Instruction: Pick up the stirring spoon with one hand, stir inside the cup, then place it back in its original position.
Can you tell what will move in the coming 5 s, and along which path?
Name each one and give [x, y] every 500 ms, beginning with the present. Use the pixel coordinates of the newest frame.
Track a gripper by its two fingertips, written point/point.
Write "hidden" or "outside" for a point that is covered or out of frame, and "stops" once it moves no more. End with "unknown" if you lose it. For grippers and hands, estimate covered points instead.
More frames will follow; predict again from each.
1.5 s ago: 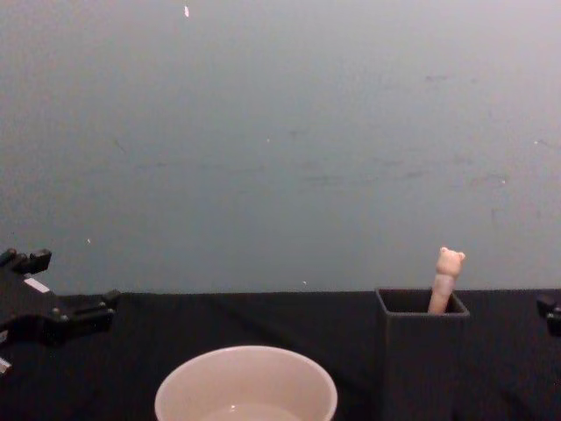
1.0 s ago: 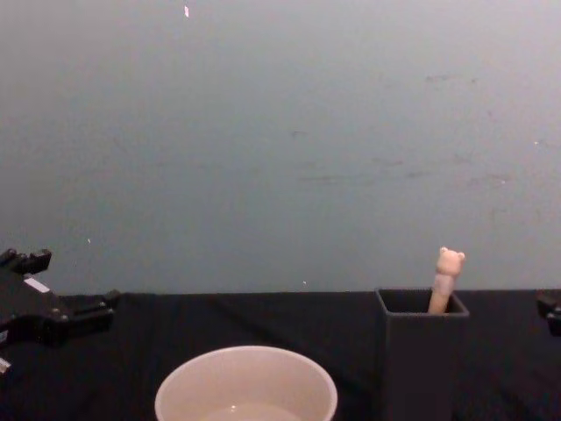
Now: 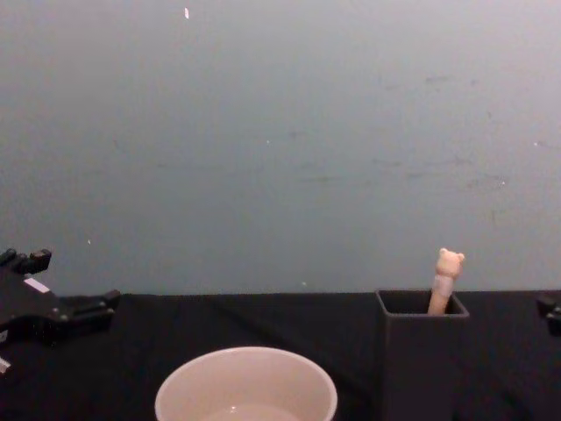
robot's right gripper: [548, 305]/outside [548, 305]/outside [548, 305]/outside [536, 293]/outside [499, 296]/[550, 281] [446, 292]/[494, 274] [417, 279]/[463, 261] [409, 280]/[454, 263] [410, 279]/[452, 263] [422, 274]/[442, 266] [429, 272]/[439, 269]

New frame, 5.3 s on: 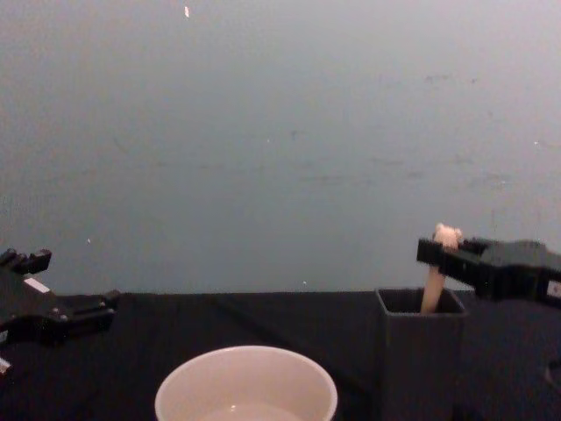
spoon with bear-shaped handle: [424, 317] [430, 230] [410, 185] [346, 201] [279, 267] [254, 317] [248, 346] [254, 352] [280, 357] [255, 382] [242, 369]
robot's right gripper: [427, 252]/[437, 248] [438, 156]/[449, 152] [449, 86]/[460, 83] [357, 112]/[369, 108] [271, 187]/[283, 180] [242, 252]/[253, 241] [235, 279]/[246, 266] [238, 287]/[248, 274] [273, 286]/[283, 273] [245, 316]/[255, 300] [212, 299]/[223, 284]

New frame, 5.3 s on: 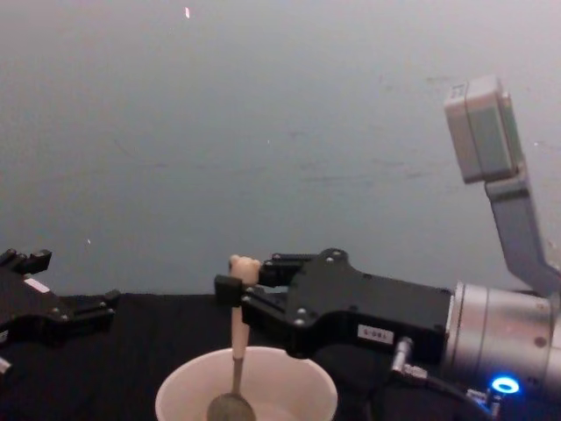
spoon with bear-shaped handle: [238, 353] [280, 346] [259, 356] [238, 366] [259, 346] [294, 352] [273, 380] [240, 373] [249, 350] [283, 345] [275, 367]
robot's right gripper: [224, 285]/[235, 272] [268, 279]/[278, 266] [271, 294]/[281, 279] [226, 295]/[237, 281] [247, 279]/[258, 267] [283, 284]/[293, 271] [263, 307]/[273, 292] [223, 301]/[234, 287] [235, 282]/[246, 269] [275, 274]/[285, 262] [274, 300]/[284, 287]

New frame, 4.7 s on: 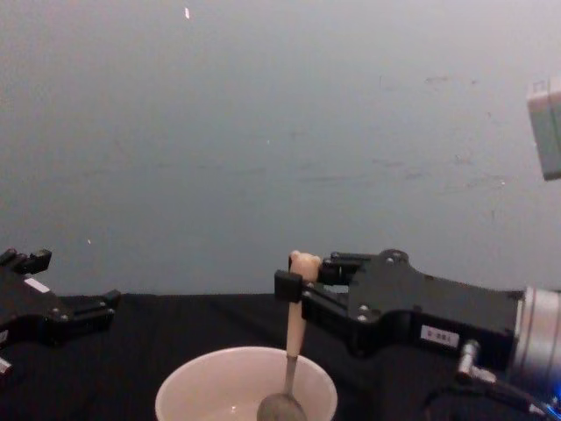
spoon with bear-shaped handle: [292, 351] [263, 378] [228, 364] [248, 346] [269, 329] [329, 275] [389, 222] [436, 192] [428, 257] [424, 306] [422, 339]
robot's right gripper: [284, 280]/[294, 268] [257, 303]/[267, 289] [217, 291]/[229, 278] [238, 273]/[249, 262] [259, 261]/[270, 250] [305, 172]/[316, 163] [391, 95]/[403, 87] [444, 112]/[455, 104] [427, 182]/[437, 174] [416, 248]/[426, 240] [414, 273]/[424, 265]

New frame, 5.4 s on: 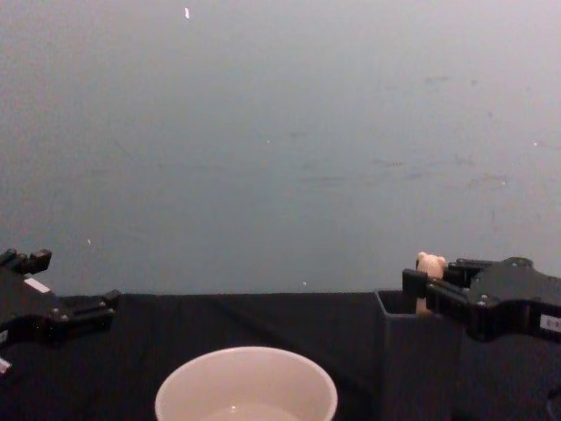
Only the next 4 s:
spoon with bear-shaped handle: [421, 346] [422, 343] [425, 339] [427, 338] stops
robot's right gripper: [411, 280]/[422, 272] [404, 283]/[425, 267] [394, 291]/[435, 259] [393, 265]/[439, 232] [472, 153]/[534, 138] [482, 269]/[546, 256] [476, 284]/[539, 269] stops

